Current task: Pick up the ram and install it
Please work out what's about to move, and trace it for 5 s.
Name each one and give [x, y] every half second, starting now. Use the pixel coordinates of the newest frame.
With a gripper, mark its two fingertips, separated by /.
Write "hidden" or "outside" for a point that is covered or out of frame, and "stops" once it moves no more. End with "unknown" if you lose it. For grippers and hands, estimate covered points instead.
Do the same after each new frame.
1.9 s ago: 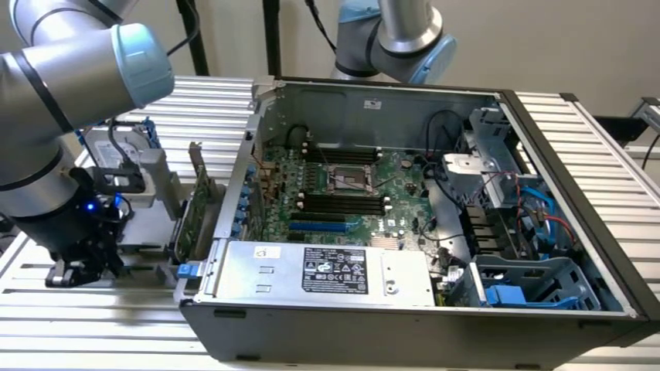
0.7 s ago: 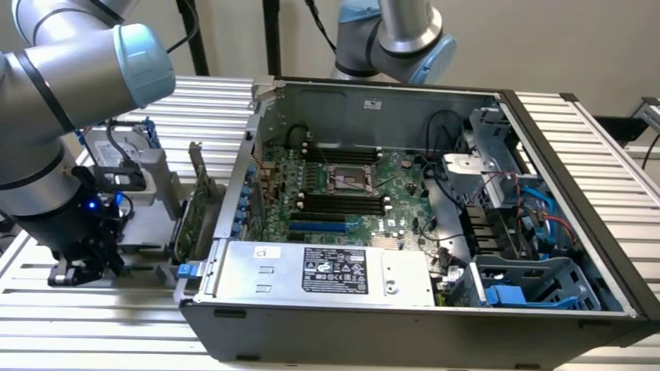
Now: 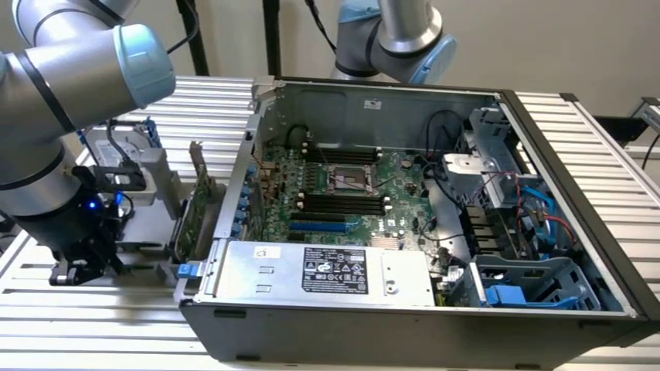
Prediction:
green RAM stick: [108, 269] [108, 269] [107, 268] [105, 265] [102, 262] [95, 254] [87, 247] [81, 237] [77, 225] [73, 213] [74, 199]
gripper: [114, 269]/[112, 272] [114, 270]/[112, 272] [114, 270]/[112, 272] [113, 268]/[111, 271] [109, 264]/[108, 266] [102, 255]/[101, 258] [96, 246]/[95, 248] [91, 236]/[89, 238] [85, 225]/[83, 228] [80, 213]/[79, 216] [81, 201]/[79, 203]

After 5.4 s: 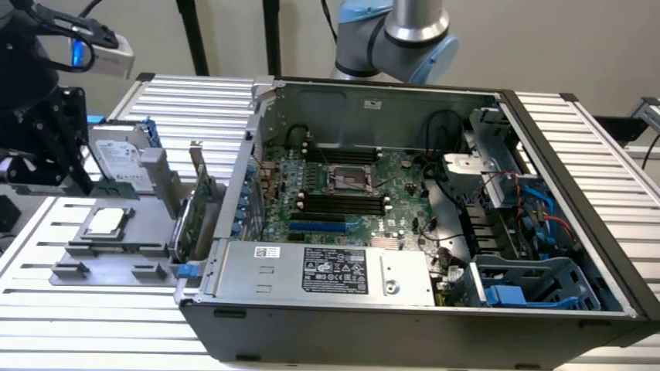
green RAM stick: [75, 189] [82, 175] [88, 161] [94, 147] [101, 133] [113, 124] [128, 117] [147, 115] [167, 114] [189, 114] [209, 113]
gripper: [84, 188]/[82, 191] [88, 169]/[86, 172] [95, 154]/[93, 157] [105, 143]/[103, 145] [114, 132]/[113, 134] [125, 123]/[124, 125] [139, 117]/[138, 119] [158, 115]/[157, 117] [179, 114]/[178, 116] [199, 114]/[199, 116] [220, 114]/[219, 116]

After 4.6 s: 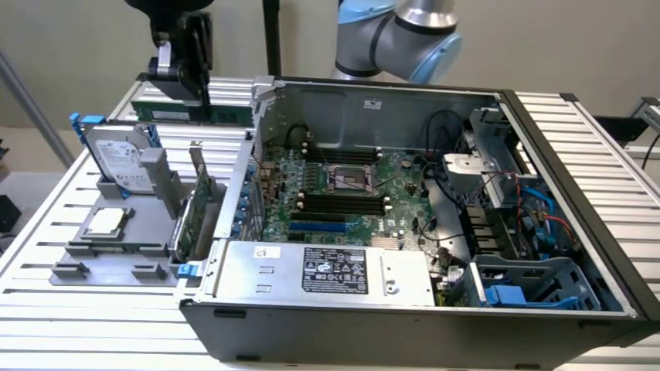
green RAM stick: [193, 113] [213, 113] [225, 113] [227, 113] [228, 113] [230, 112] [234, 112] [240, 112] [258, 113] [278, 115] [297, 116]
gripper: [204, 114]/[203, 116] [224, 114]/[224, 116] [241, 113]/[241, 115] [242, 113]/[241, 115] [242, 113]/[241, 115] [242, 113]/[241, 115] [242, 113]/[241, 115] [248, 113]/[247, 115] [267, 114]/[267, 116] [287, 115]/[287, 117] [305, 117]/[305, 119]

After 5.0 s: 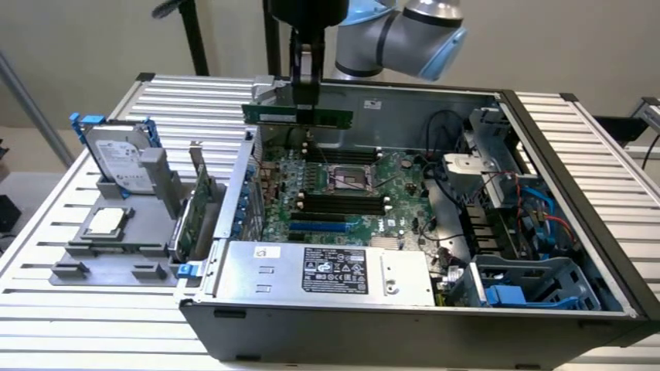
green RAM stick: [297, 116] [315, 118] [328, 121] [337, 126] [346, 133] [351, 139] [352, 145] [352, 151] [353, 157] [354, 163] [353, 167]
gripper: [305, 117]/[305, 119] [322, 118]/[322, 120] [335, 121]/[336, 122] [344, 126]/[344, 128] [352, 132]/[352, 134] [358, 141]/[358, 143] [358, 148]/[358, 150] [357, 153]/[358, 155] [359, 158]/[359, 160] [359, 162]/[359, 164] [359, 165]/[360, 167]

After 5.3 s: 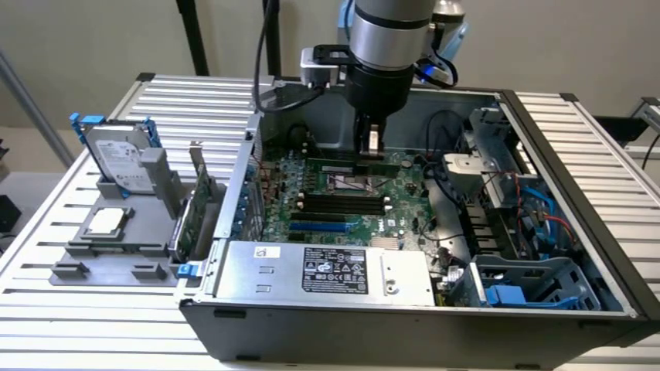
green RAM stick: [353, 169] [352, 174] [351, 178] [350, 182] [349, 185] [349, 190] [347, 193] [346, 197] stops
gripper: [359, 168]/[359, 170] [358, 172]/[358, 174] [358, 176]/[358, 178] [357, 180]/[357, 182] [356, 184]/[356, 186] [355, 188]/[355, 190] [353, 192]/[353, 194] [351, 196]/[351, 197] stops

